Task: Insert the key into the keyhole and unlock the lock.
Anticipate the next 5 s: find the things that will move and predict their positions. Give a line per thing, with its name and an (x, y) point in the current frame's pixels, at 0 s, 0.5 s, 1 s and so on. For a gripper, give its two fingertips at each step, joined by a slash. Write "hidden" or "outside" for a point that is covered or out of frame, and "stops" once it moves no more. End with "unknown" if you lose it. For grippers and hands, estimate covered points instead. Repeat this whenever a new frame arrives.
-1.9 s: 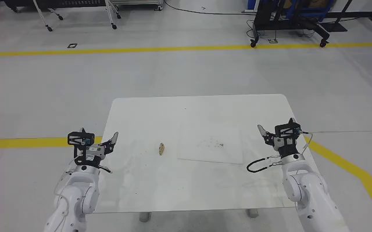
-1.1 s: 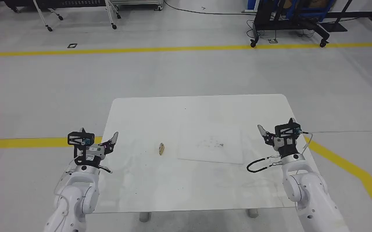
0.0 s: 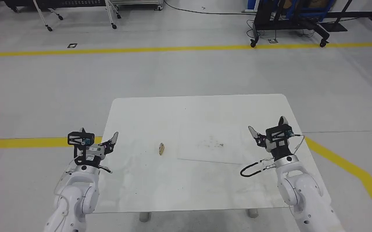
robot's left gripper: (83, 129)/(121, 134) (83, 129)/(121, 134) (83, 129)/(121, 134) (83, 129)/(121, 134) (83, 129)/(121, 134) (83, 129)/(121, 134) (83, 129)/(121, 134) (83, 129)/(121, 134) (102, 120)/(138, 130) (172, 118)/(192, 145) (184, 122)/(200, 149)
robot's right gripper: (247, 128)/(283, 118) (247, 128)/(283, 118) (209, 140)/(235, 118) (205, 158)/(219, 132) (214, 149)/(221, 138) (218, 148)/(222, 141) (220, 144)/(220, 144) stops

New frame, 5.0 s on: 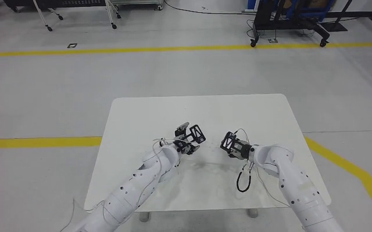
small silver key: hidden hidden (225, 139) (223, 140) (220, 132) (214, 124) (208, 120) (202, 120) (196, 120) (195, 121) (196, 129)
robot's left gripper: (184, 122)/(200, 149) (184, 124)/(199, 149) (184, 124)/(199, 148) (171, 101)/(194, 127) (154, 104)/(182, 122) (149, 103)/(168, 117) (186, 119)/(181, 124) (192, 121)/(191, 124) (194, 122)/(194, 123) (193, 122)/(193, 122) (192, 129)/(192, 129)
robot's right gripper: (222, 144)/(222, 144) (222, 144)/(222, 144) (224, 137)/(224, 136) (224, 139)/(224, 139) (219, 126)/(219, 126) (216, 117)/(216, 117) (208, 116)/(208, 116) (199, 116)/(199, 116) (196, 117)/(196, 117) (196, 119)/(196, 119) (206, 131)/(208, 125)

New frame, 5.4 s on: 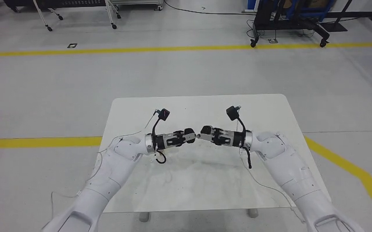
small silver key: (198, 136) (201, 133) (205, 129) (213, 124) (220, 119) (220, 119) (220, 119) (220, 119) (220, 119) (221, 117) (223, 114)
brass padlock: (162, 149) (162, 149) (162, 149) (162, 149) (162, 149) (162, 149) (162, 148) (163, 145) (165, 142) (171, 133) (181, 121)
robot's left gripper: (196, 135)/(196, 135) (196, 136)/(197, 136) (182, 120)/(184, 127) (153, 132)/(174, 151) (147, 148)/(166, 161) (153, 144)/(166, 152) (163, 146)/(163, 147) (162, 146)/(162, 146) (165, 136)/(165, 136) (168, 133)/(168, 133) (182, 116)/(182, 116)
robot's right gripper: (200, 136)/(201, 131) (199, 135)/(199, 135) (214, 125)/(214, 125) (224, 119)/(224, 119) (224, 119)/(224, 119) (224, 119)/(224, 119) (224, 119)/(224, 119) (224, 119)/(224, 119) (224, 119)/(224, 119) (223, 119)/(223, 119) (227, 114)/(227, 114)

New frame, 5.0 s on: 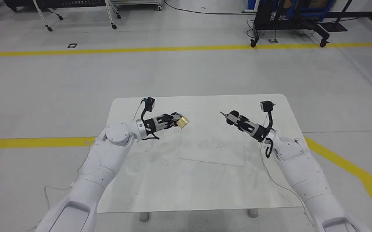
small silver key: (223, 114) (212, 110) (208, 108) (204, 108) (202, 113) (198, 118) stops
brass padlock: (181, 121) (183, 123) (187, 116) (191, 111) stops
robot's left gripper: (182, 116)/(182, 116) (186, 118)/(186, 118) (194, 112)/(194, 112) (196, 108)/(195, 108) (193, 105)/(193, 104) (193, 107)/(193, 107) stops
robot's right gripper: (227, 114)/(227, 114) (216, 111)/(216, 111) (208, 107)/(208, 107) (204, 111)/(204, 111) (207, 110)/(207, 110) (201, 118)/(201, 118) (201, 117)/(201, 117) (201, 116)/(201, 117) (200, 116)/(201, 116) (197, 117)/(197, 117) (197, 117)/(197, 117)

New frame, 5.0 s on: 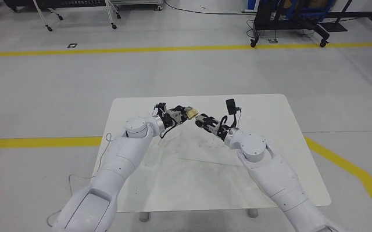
small silver key: (196, 117) (197, 115) (198, 113) (198, 112) (199, 113) (200, 114) (202, 112) (204, 110) stops
brass padlock: (191, 113) (192, 111) (193, 109) (194, 108) (195, 109) (195, 110) (196, 108) (197, 105) stops
robot's left gripper: (193, 109)/(193, 108) (194, 108)/(194, 108) (194, 105)/(194, 105) (197, 103)/(197, 103) (198, 104)/(198, 104) (198, 105)/(198, 105) (199, 104)/(199, 103) (200, 101)/(200, 101) stops
robot's right gripper: (197, 117)/(197, 117) (195, 112)/(197, 115) (197, 105)/(202, 122) (205, 106)/(198, 127) (198, 113)/(197, 118) (200, 114)/(200, 114) (202, 111)/(202, 111) (208, 106)/(208, 106) (206, 106)/(206, 106) stops

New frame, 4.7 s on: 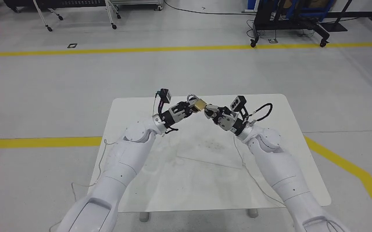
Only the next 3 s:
small silver key: (205, 108) (205, 109) (205, 111) (201, 113) (195, 121) (202, 131) (210, 141)
brass padlock: (198, 103) (198, 104) (198, 105) (196, 107) (194, 111) (200, 123) (205, 134)
robot's left gripper: (199, 100)/(199, 100) (197, 98)/(197, 98) (198, 99)/(198, 99) (199, 100)/(199, 99) (199, 101)/(199, 101) (206, 114)/(206, 114) (206, 125)/(207, 125)
robot's right gripper: (205, 105)/(205, 105) (206, 107)/(206, 107) (206, 108)/(206, 108) (210, 103)/(203, 112) (207, 105)/(202, 114) (221, 98)/(208, 116) (246, 91)/(227, 108)

